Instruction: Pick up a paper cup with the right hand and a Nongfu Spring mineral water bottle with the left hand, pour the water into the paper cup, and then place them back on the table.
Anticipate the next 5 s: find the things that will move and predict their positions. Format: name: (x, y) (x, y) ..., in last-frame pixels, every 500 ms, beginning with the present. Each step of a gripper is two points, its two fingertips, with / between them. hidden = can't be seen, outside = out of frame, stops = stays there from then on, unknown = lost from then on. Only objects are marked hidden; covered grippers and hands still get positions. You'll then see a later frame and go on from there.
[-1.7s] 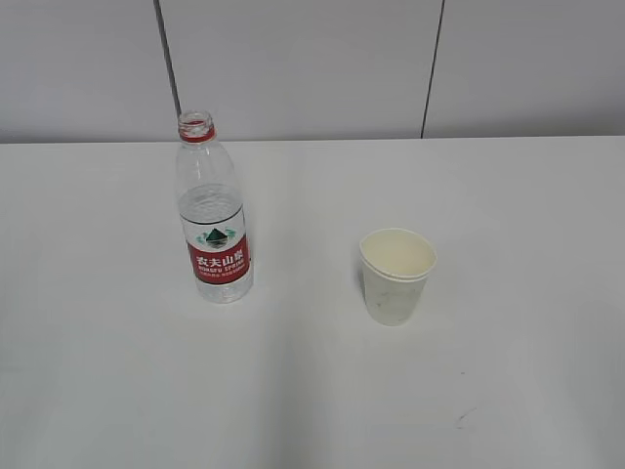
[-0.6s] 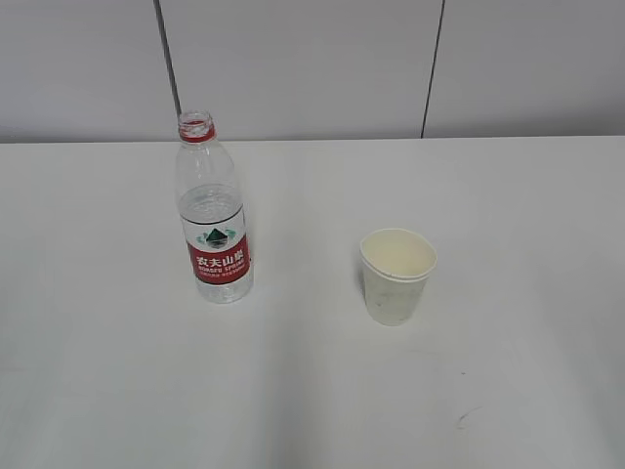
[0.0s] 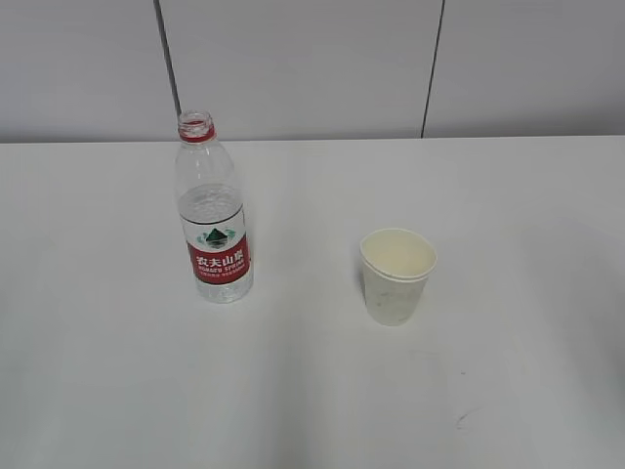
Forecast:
white paper cup: (395, 276) (395, 276) (395, 276) (395, 276) (395, 276) (395, 276) (395, 276) (393, 275) (390, 274) (389, 259) (386, 260)
robot's left gripper: outside outside outside (11, 153)/(72, 161) (59, 224)/(114, 236) (92, 261)/(142, 276) (94, 259)/(143, 274) (97, 252)/(146, 268) (121, 264)/(167, 281) (154, 255)/(195, 273) (192, 221)/(232, 241)
robot's right gripper: outside outside outside (540, 184)/(599, 163) (459, 260)/(501, 236) (426, 314)/(460, 285) (398, 318)/(425, 284) (373, 306)/(396, 269) (372, 307)/(392, 278) (370, 289)/(389, 262) (369, 291)/(388, 263)

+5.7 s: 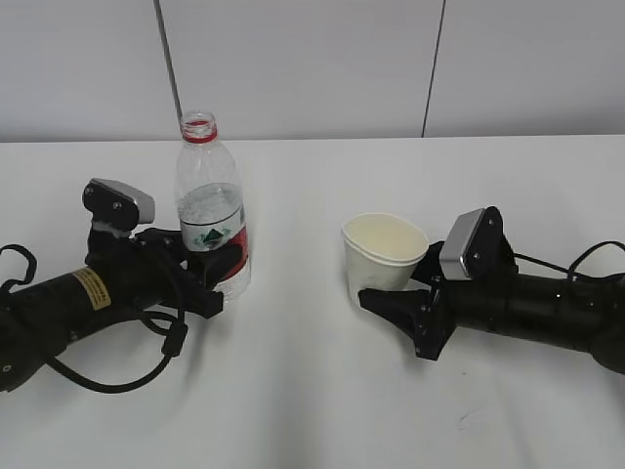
clear water bottle with red label: (213, 214) (211, 202) (209, 192) (206, 187) (203, 181) (202, 179) (202, 179) stops
white paper cup: (382, 262) (366, 267) (348, 271) (324, 268) (317, 262) (300, 274) (294, 280) (296, 290) (297, 298) (296, 305) (296, 309)
robot's left gripper: (215, 242)/(235, 253) (205, 227)/(225, 242) (196, 205)/(214, 227) (186, 188)/(203, 213) (183, 170)/(198, 197) (178, 161)/(191, 190) (178, 153)/(188, 181) (176, 152)/(185, 180) stops
robot's right gripper: (364, 296)/(381, 266) (359, 299)/(373, 267) (334, 305)/(347, 270) (312, 303)/(326, 267) (302, 301)/(316, 266) (286, 313)/(299, 276) (286, 313)/(299, 277) (286, 322)/(298, 285) (291, 335)/(302, 297) (292, 342)/(302, 303) (292, 345)/(302, 306)

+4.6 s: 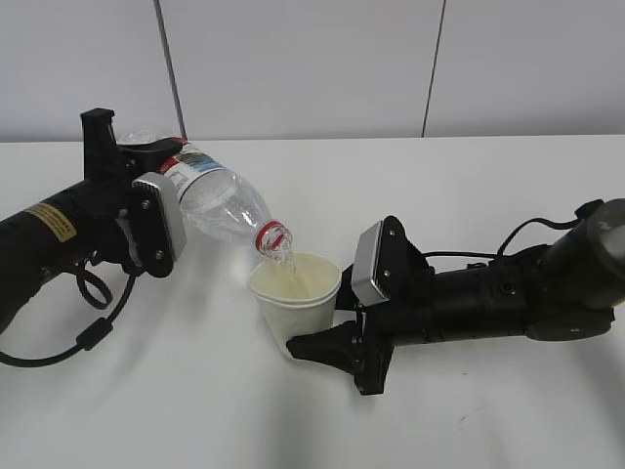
clear water bottle with red label: (202, 188) (200, 183) (200, 180) (200, 179) (200, 175) (209, 173) (207, 163) (207, 173) (215, 200) (215, 206) (213, 207)
white paper cup: (296, 307) (296, 310) (296, 311) (296, 312) (297, 307) (301, 273) (332, 209) (356, 195) (361, 222) (361, 230) (360, 235)
robot's left gripper: (177, 151)/(183, 179) (176, 144)/(182, 172) (175, 142)/(182, 170) (175, 142)/(182, 169) (175, 142)/(182, 169) (193, 159)/(207, 186) (198, 172)/(221, 186) (214, 226)/(235, 236) (217, 236)/(237, 247) (210, 232)/(245, 250) (197, 241)/(236, 261)
robot's right gripper: (292, 343)/(302, 304) (292, 345)/(302, 306) (293, 347)/(302, 307) (293, 347)/(303, 308) (294, 346)/(303, 307) (288, 312)/(301, 275) (315, 231)/(340, 207) (347, 216)/(376, 200) (342, 250)/(369, 233) (339, 262)/(379, 239) (374, 287)/(419, 268)

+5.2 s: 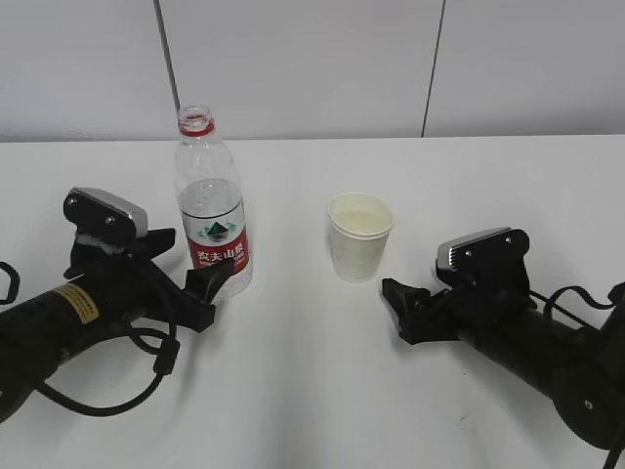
robot's left gripper: (182, 244)/(222, 264) (110, 224)/(158, 238) (50, 215)/(102, 229) (63, 204)/(112, 217) (57, 200)/(105, 211) (9, 184)/(62, 194) outside/(23, 219) outside outside outside outside
robot's right gripper: (389, 287)/(435, 271) (431, 273)/(479, 267) (471, 220)/(520, 221) (463, 208)/(509, 206) (475, 211)/(522, 206) (496, 211)/(546, 204) (515, 219)/(567, 210) (535, 208)/(589, 198) (573, 215)/outside outside outside

